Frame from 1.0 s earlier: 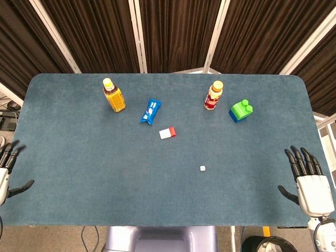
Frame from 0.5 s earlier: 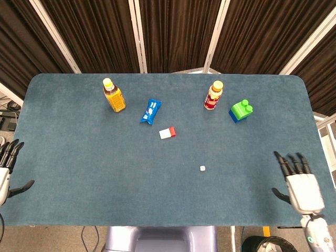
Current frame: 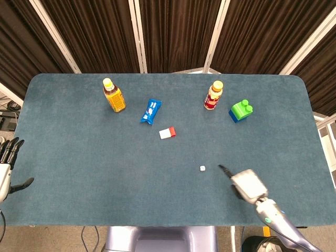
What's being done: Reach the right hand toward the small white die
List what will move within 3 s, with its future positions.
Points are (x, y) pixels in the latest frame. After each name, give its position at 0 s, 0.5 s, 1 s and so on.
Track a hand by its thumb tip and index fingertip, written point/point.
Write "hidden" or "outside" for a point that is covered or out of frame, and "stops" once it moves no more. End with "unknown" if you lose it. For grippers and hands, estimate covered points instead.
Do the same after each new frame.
right hand: (233, 186)/(219, 165) (213, 188)/(199, 171) (216, 184)/(203, 166) (217, 184)/(204, 166) (216, 189)/(202, 172) (216, 191)/(201, 174) (238, 188)/(228, 160)

